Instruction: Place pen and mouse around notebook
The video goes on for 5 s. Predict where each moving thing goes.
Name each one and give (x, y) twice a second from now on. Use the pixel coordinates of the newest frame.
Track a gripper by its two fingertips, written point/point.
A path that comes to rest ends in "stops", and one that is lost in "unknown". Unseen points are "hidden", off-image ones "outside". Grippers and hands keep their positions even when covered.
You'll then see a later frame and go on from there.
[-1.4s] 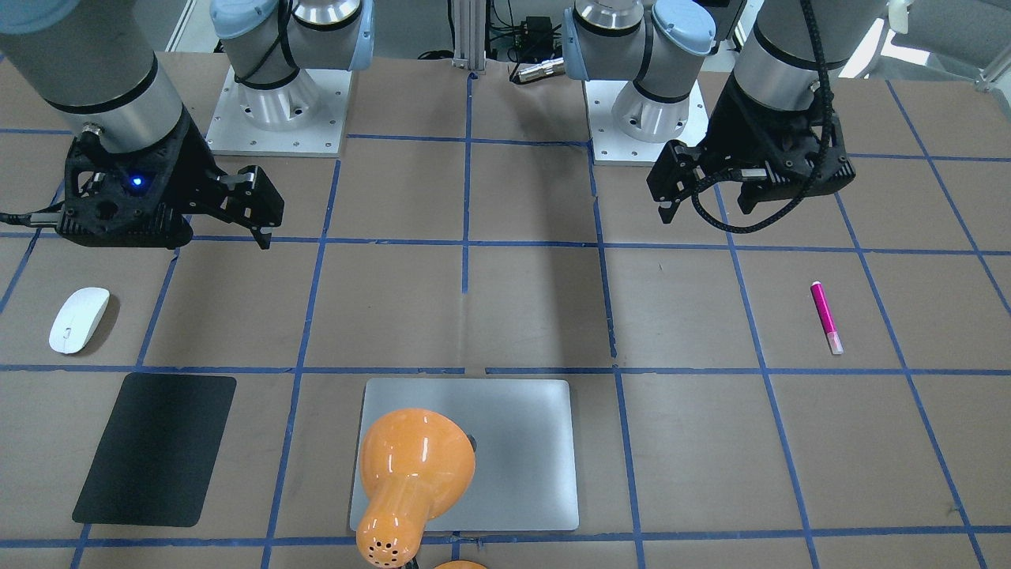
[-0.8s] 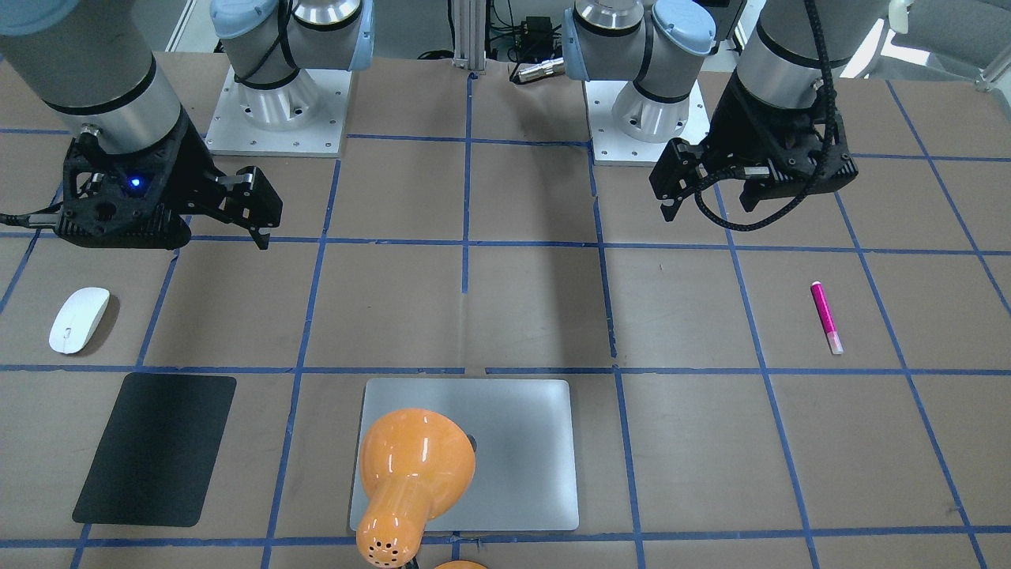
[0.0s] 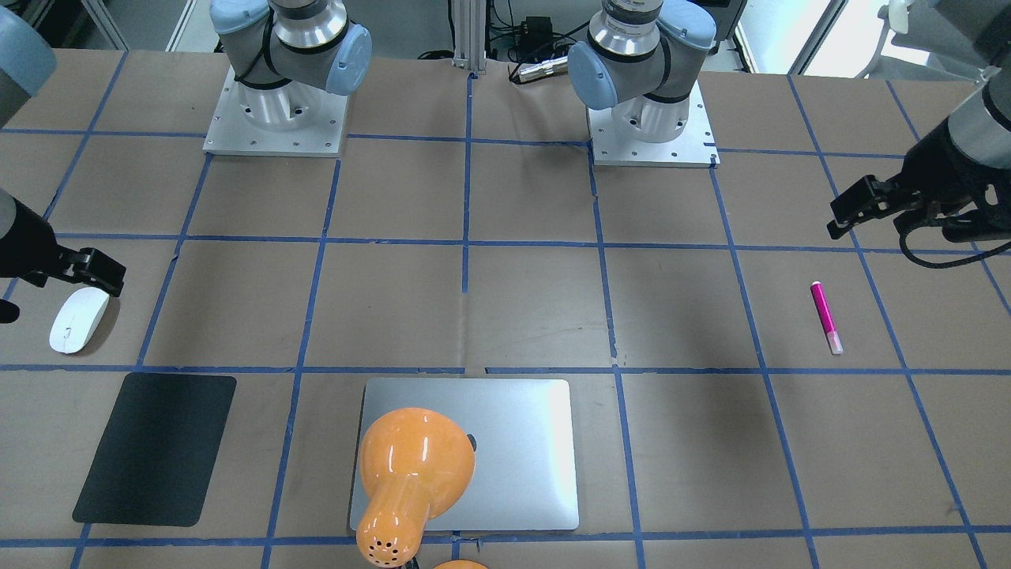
white computer mouse: (79, 319) (78, 320) (78, 321) (74, 335) (67, 362) (62, 388) (94, 405) (126, 422) (156, 438) stops
pink pen: (826, 318) (826, 318) (826, 318) (827, 316) (829, 314) (828, 312) (784, 318) (740, 324) (695, 330) (629, 328) (573, 321)
robot's left gripper: (890, 230)/(829, 235) (884, 285)/(829, 283) (843, 314)/(794, 311) (839, 324)/(795, 321) (820, 326)/(816, 326) (823, 324)/(819, 324) (810, 330)/(806, 330) (762, 340)/(758, 340) (691, 344)/(687, 345) (624, 340)/(621, 342) (564, 328)/(562, 331)
robot's right gripper: (121, 290)/(51, 282) (95, 310)/(35, 302) (107, 312)/(49, 307) (113, 320)/(60, 317) (87, 331)/(49, 329) (97, 394)/(54, 391) (166, 436)/(125, 432) (180, 438)/(139, 435) (171, 435)/(103, 430) (233, 308)/(151, 306) (278, 202)/(194, 199)

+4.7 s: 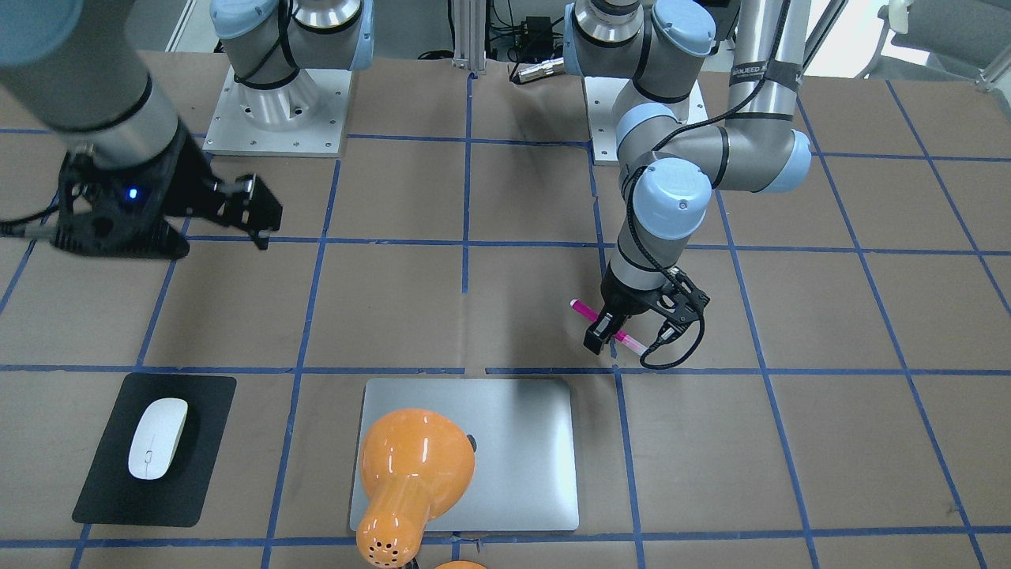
pink pen: (608, 327) (556, 319) (504, 310) (466, 305) (466, 313) stops
robot's left gripper: (607, 338)/(604, 341) (543, 322)/(541, 325) (483, 311)/(482, 315) (472, 311)/(471, 315) (471, 311)/(469, 322) (476, 305)/(467, 338) (521, 297)/(496, 325) (660, 231)/(609, 247) (705, 209)/(630, 206) (707, 211)/(631, 201) (708, 208)/(632, 198)
robot's right gripper: (260, 247)/(175, 244) (277, 212)/(192, 209) (273, 224)/(188, 221) stops

